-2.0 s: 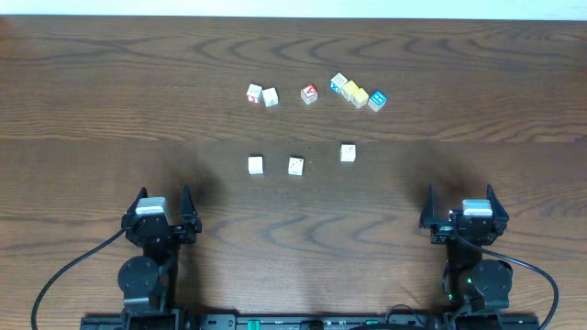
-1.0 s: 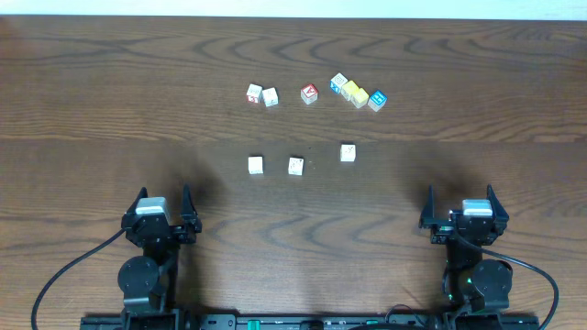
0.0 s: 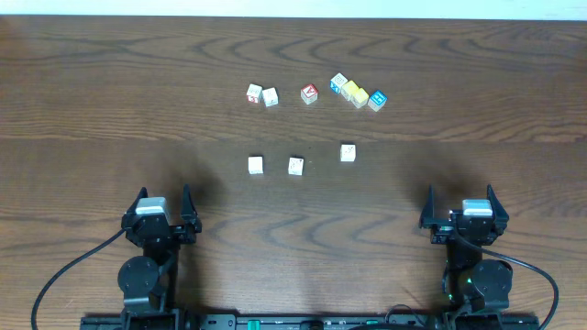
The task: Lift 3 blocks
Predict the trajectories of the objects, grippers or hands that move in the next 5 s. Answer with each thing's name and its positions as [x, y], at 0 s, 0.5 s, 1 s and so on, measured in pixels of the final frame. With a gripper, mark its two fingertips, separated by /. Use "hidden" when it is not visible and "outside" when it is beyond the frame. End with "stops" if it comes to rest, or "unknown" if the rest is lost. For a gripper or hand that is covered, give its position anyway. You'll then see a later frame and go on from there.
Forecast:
robot's left gripper: [148, 190]/[186, 187] [148, 190]/[186, 187] [148, 190]/[186, 186] [204, 192]/[231, 200] [211, 187]/[233, 200] [194, 177]/[227, 194] [178, 172]/[215, 177] [185, 177]/[222, 173] [200, 175]/[236, 169] [131, 189]/[164, 167] [125, 191]/[158, 168]
robot's right gripper: [432, 186]/[486, 186] [432, 186]/[486, 186] [432, 186]/[486, 186] [432, 186]/[486, 186] [432, 186]/[486, 186] [432, 186]/[486, 186] [432, 186]/[486, 186] [432, 186]/[486, 186] [432, 186]/[486, 186] [432, 186]/[486, 186] [419, 183]/[473, 175]

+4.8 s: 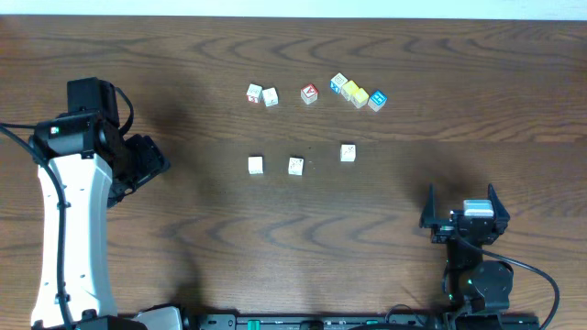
robot's right gripper: [432, 185]/[486, 185] [396, 232]/[450, 191] [431, 197]/[495, 155] [373, 122]/[396, 89] [324, 147]/[370, 144] [326, 140]/[368, 139] [329, 151]/[361, 152] [344, 145]/[367, 146] [340, 150]/[361, 150] stops

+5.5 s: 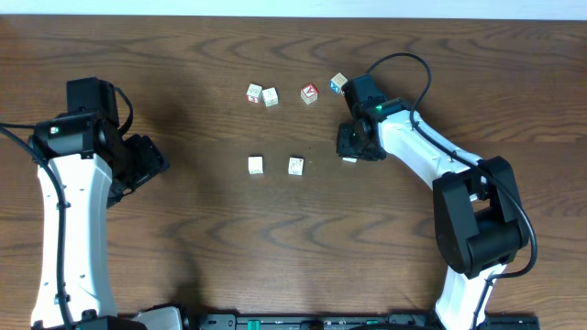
white picture block: [349, 154] [355, 159] [361, 163] [367, 168] [368, 167] [369, 167] [369, 167] hidden hidden hidden hidden
white picture block: [295, 166] [295, 166] [295, 166] [295, 166] [295, 166] [295, 166] [295, 166] [295, 166] [295, 166] [298, 166] [310, 168]
robot's right gripper: [345, 149]/[358, 151] [349, 155]/[359, 156] [356, 172]/[366, 171] [363, 166]/[373, 166] [364, 166]/[374, 166] [359, 166]/[378, 166] [350, 141]/[373, 141] [285, 144]/[309, 144] [285, 161]/[308, 162] [289, 165]/[305, 166] [295, 165]/[305, 165]

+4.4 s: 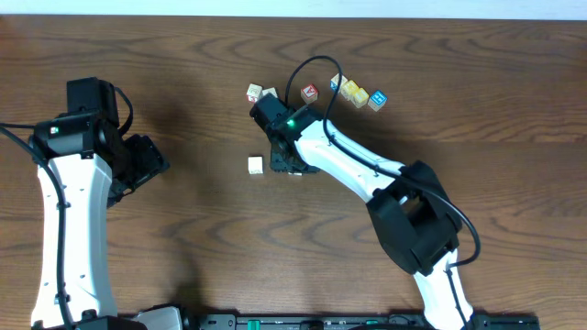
white picture block: [295, 166] [308, 168] [320, 170] [338, 170] [347, 168] [349, 167] stops
robot's right gripper: [288, 163]/[306, 164] [293, 165]/[303, 166] [312, 167]/[321, 167] [338, 170]/[347, 170] [343, 166]/[352, 166] [344, 167]/[355, 167] [346, 165]/[359, 164] [347, 166]/[359, 166] [347, 169]/[359, 168] [346, 170]/[362, 170] [335, 149]/[354, 148]

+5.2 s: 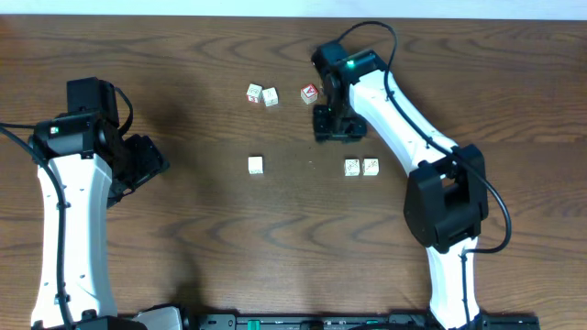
white block: [256, 165] [256, 165] hidden hidden hidden hidden hidden hidden [312, 166] [317, 167] [326, 168]
robot's right gripper: [315, 139]/[337, 139] [251, 153]/[283, 150] [239, 167]/[267, 163] [248, 168]/[263, 166] [246, 162]/[263, 160] [247, 161]/[262, 159] [250, 164]/[265, 162] [255, 165]/[265, 163] [288, 166]/[299, 165] [322, 161]/[334, 161] [324, 165]/[336, 165]

